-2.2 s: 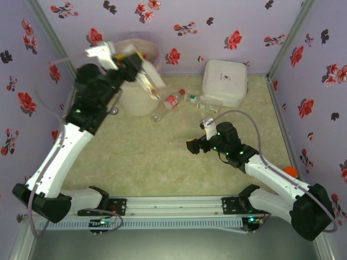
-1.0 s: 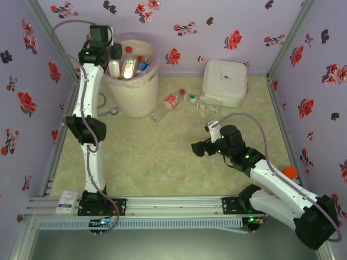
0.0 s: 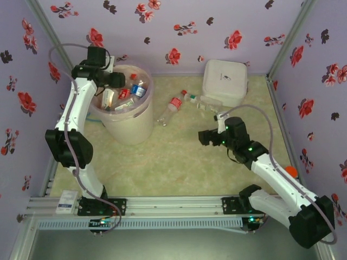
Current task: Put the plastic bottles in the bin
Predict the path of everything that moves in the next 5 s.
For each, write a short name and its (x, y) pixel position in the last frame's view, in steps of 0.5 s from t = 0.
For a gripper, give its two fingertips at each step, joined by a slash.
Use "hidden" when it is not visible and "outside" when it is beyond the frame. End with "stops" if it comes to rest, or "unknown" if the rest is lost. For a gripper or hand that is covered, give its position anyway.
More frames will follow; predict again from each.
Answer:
clear bottle with green-white label: (205, 103) (205, 103) (205, 103) (205, 103) (206, 102) (208, 97) (206, 99) (197, 110) (193, 106) (172, 98) (129, 93)
robot's left gripper: (110, 82)/(121, 82) (106, 77)/(126, 78) (107, 97)/(130, 99) (118, 110)/(137, 111) (127, 108)/(146, 109) (131, 94)/(149, 93) (161, 77)/(179, 76) (182, 81)/(198, 82) (188, 81)/(195, 81) (161, 58)/(169, 58) (81, 44)/(91, 42)
robot's right gripper: (202, 132)/(219, 128) (209, 116)/(228, 111) (211, 110)/(224, 97) (212, 114)/(221, 100) (213, 113)/(219, 105) (217, 113)/(224, 108) (209, 116)/(216, 112) (199, 126)/(205, 122) (197, 124)/(205, 120) (197, 126)/(213, 117) (199, 130)/(215, 122)

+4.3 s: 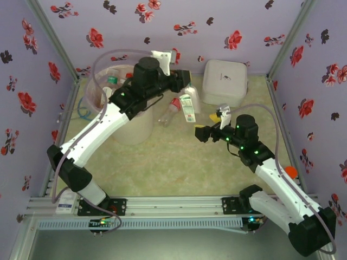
clear bottle with red cap and label: (172, 108) (172, 108) (172, 108) (172, 108) (172, 108) (172, 108) (171, 108) (170, 107) (169, 106) (178, 105) (196, 95)
clear bottle with green-white label: (189, 100) (146, 95) (104, 90) (110, 93) (109, 93) (108, 93) (106, 92) stops
robot's left gripper: (182, 72)/(189, 72) (96, 39)/(106, 38) (95, 63)/(104, 63) (107, 72)/(115, 73) (104, 76)/(120, 77) (92, 77)/(108, 77) (89, 89)/(101, 88) (85, 89)/(102, 86) (79, 87)/(97, 83) (82, 90)/(101, 87) (69, 96)/(88, 88)
robot's right gripper: (195, 126)/(209, 117) (199, 129)/(215, 121) (199, 131)/(215, 123) (200, 132)/(217, 124) (199, 128)/(216, 125) (193, 111)/(205, 114) (175, 104)/(189, 108) (174, 106)/(186, 110) (166, 103)/(178, 108) (173, 106)/(178, 108) (192, 94)/(198, 96)

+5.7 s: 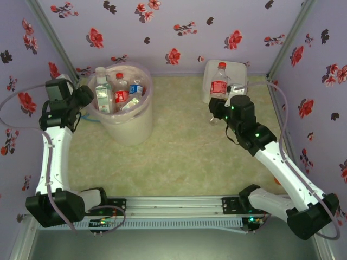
white bin with plastic liner: (121, 103) (135, 104) (149, 105) (160, 106) stops
clear bottle with red cap and label: (218, 93) (197, 88) (176, 84) (160, 83) (163, 95) (160, 94) stops
clear bottle with green-white label: (104, 92) (118, 93) (132, 94) (144, 95) stops
robot's left gripper: (79, 97)/(87, 91) (95, 99)/(102, 95) (122, 101)/(128, 98) (128, 102)/(134, 99) (125, 99)/(132, 96) (125, 98)/(133, 95) (122, 89)/(134, 86) (83, 107)/(106, 101) (86, 130)/(106, 124) (93, 123)/(112, 121) (93, 122)/(112, 119)
robot's right gripper: (214, 99)/(221, 99) (204, 93)/(211, 93) (176, 77)/(182, 76) (155, 86)/(165, 84) (161, 80)/(174, 76) (158, 88)/(164, 86) (166, 82)/(174, 79) (219, 98)/(237, 98) (228, 127)/(248, 126) (227, 121)/(246, 121) (233, 119)/(251, 122)

